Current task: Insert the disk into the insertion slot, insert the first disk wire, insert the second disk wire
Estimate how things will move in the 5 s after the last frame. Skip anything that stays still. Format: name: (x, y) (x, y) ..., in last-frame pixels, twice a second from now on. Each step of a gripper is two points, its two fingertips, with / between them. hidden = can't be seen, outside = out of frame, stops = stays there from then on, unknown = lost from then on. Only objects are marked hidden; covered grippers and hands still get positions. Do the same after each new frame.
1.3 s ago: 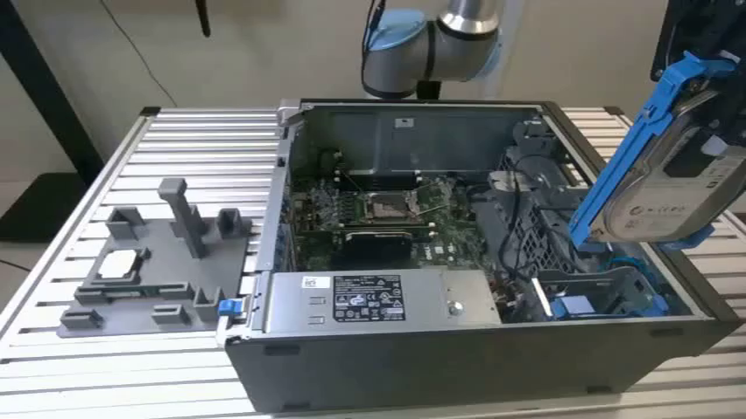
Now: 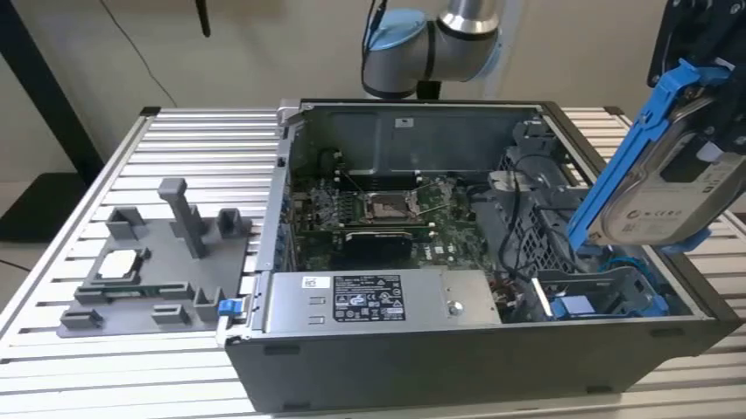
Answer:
hard disk in blue caddy: (682, 165) (681, 166) (679, 168) (678, 169) (677, 170) (676, 173) (674, 174) (673, 176) stops
gripper: (665, 165)/(665, 165) (663, 167)/(663, 167) (663, 167)/(663, 167) (663, 168)/(663, 168) (661, 170)/(661, 170) (660, 172)/(660, 172) (659, 174)/(659, 174) (658, 175)/(658, 175) stops

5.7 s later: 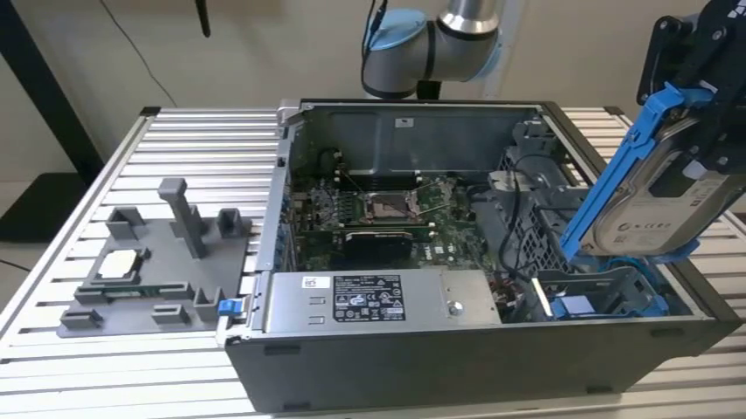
hard disk in blue caddy: (669, 180) (668, 182) (666, 185) (661, 192) (656, 198) (651, 204) (646, 211) (643, 214) (640, 218) (638, 223) (635, 227)
gripper: (654, 180)/(654, 180) (654, 181)/(654, 181) (652, 183)/(652, 183) (646, 192)/(646, 192) (639, 202)/(639, 202) (635, 207)/(635, 207) (633, 208)/(633, 208) (632, 211)/(632, 211) (630, 214)/(630, 214) (626, 220)/(626, 220) (626, 226)/(626, 226)

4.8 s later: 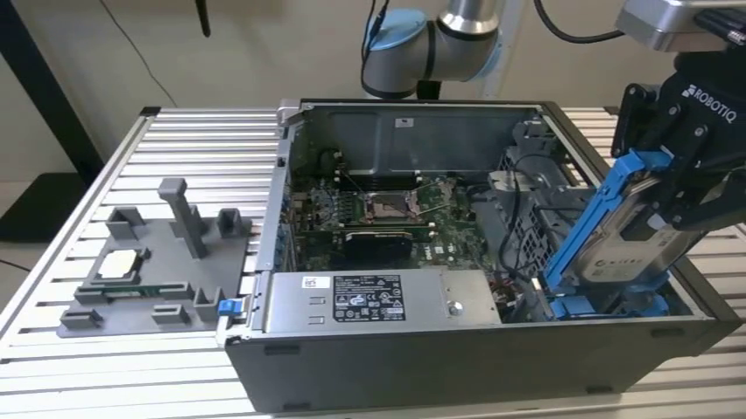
hard disk in blue caddy: (636, 226) (633, 229) (630, 232) (626, 235) (624, 236) (621, 239) (615, 245) (606, 261) (593, 282) (581, 304) (578, 308)
gripper: (627, 224)/(627, 224) (625, 228)/(625, 228) (621, 231)/(621, 231) (616, 234)/(616, 234) (614, 232)/(614, 232) (611, 237)/(611, 237) (607, 243)/(607, 243) (602, 250)/(602, 250) (602, 251)/(602, 251) (587, 209)/(635, 280) (589, 205)/(639, 276)

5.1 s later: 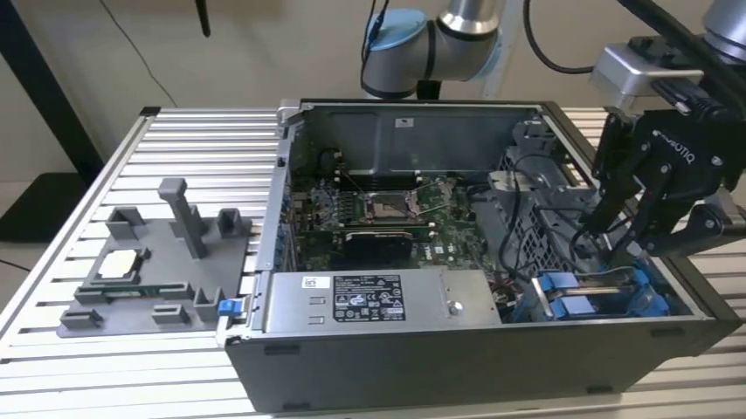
gripper: (590, 203)/(640, 274) (592, 191)/(642, 261) (585, 181)/(632, 247) (585, 180)/(632, 245) (583, 178)/(627, 243) (583, 181)/(614, 233) (594, 212)/(594, 212) stops

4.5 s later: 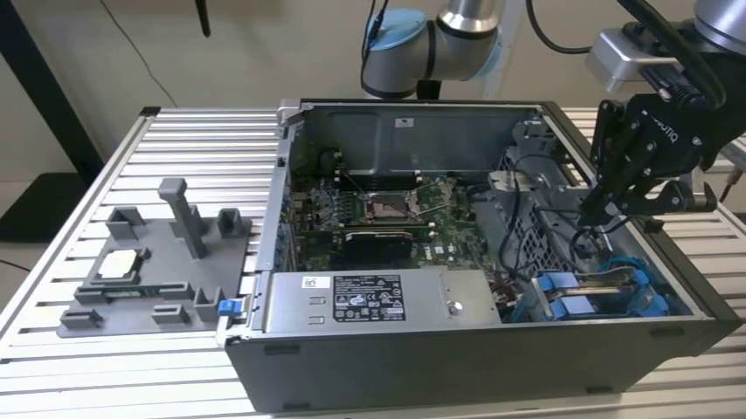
gripper: (594, 214)/(594, 214) (594, 214)/(594, 214) (597, 218)/(597, 218) (600, 225)/(600, 225) (602, 228)/(602, 228) (602, 228)/(602, 228) (602, 229)/(602, 229) (603, 234)/(603, 234) (604, 236)/(604, 236) stops

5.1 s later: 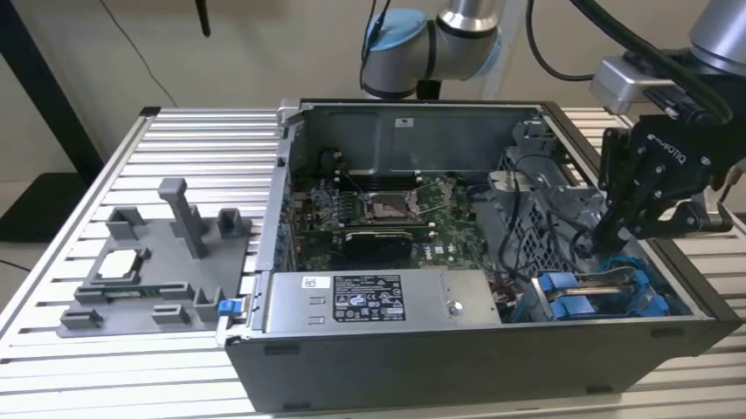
gripper: (607, 241)/(607, 241) (608, 243)/(608, 243) (609, 246)/(609, 246) (611, 248)/(611, 248) (613, 250)/(613, 250) (614, 250)/(614, 250) (615, 250)/(615, 250) (616, 251)/(616, 251) (619, 253)/(619, 253) (619, 256)/(619, 256) (620, 260)/(620, 260)

